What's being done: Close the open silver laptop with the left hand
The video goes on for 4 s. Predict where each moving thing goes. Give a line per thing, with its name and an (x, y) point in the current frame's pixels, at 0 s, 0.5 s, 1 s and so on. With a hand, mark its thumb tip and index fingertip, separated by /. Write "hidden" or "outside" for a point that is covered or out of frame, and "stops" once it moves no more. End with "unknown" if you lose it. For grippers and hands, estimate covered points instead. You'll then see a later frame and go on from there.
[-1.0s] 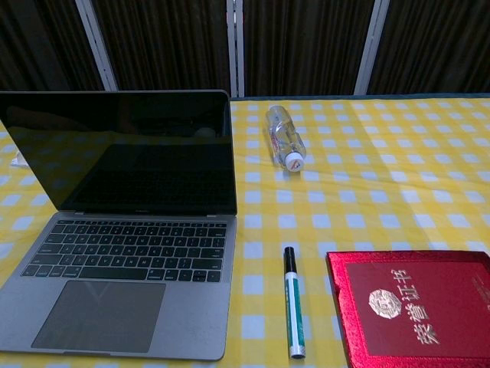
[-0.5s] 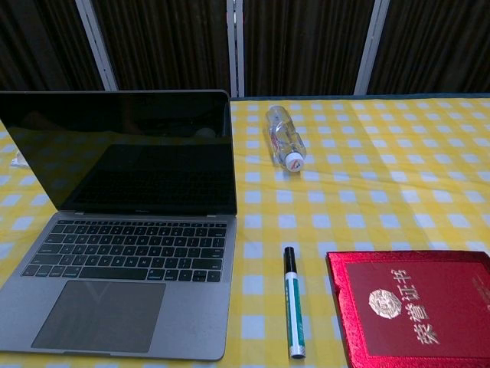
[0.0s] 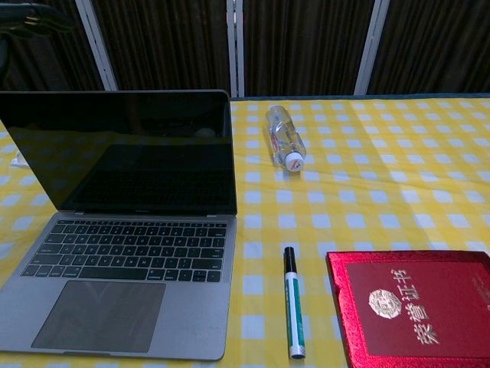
silver laptop: (122, 224) (122, 225) (120, 229) (118, 245) (116, 271) (117, 279) (120, 284) stops
left robot hand: (3, 43)/(75, 26) (42, 59)/(98, 91) (37, 76)/(90, 112) (15, 107)/(75, 153) (0, 176)/(53, 214) (8, 221)/(58, 262) (21, 259)/(66, 301) (17, 231)/(72, 254) (0, 165)/(73, 161)

